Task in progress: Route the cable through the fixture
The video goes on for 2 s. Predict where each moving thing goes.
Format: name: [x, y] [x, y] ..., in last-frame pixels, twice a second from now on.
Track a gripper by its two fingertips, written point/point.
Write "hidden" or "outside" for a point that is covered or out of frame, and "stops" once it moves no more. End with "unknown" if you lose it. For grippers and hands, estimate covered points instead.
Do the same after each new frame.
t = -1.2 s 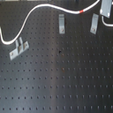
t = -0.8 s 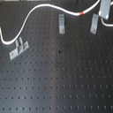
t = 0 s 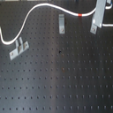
white cable with red band: [60, 8] [60, 8] [59, 6] [56, 5] [53, 3]
robot gripper: [111, 5]/[109, 4] [109, 8]/[107, 7] [104, 16]/[101, 15] [96, 16]/[93, 14] [88, 15]/[86, 14]

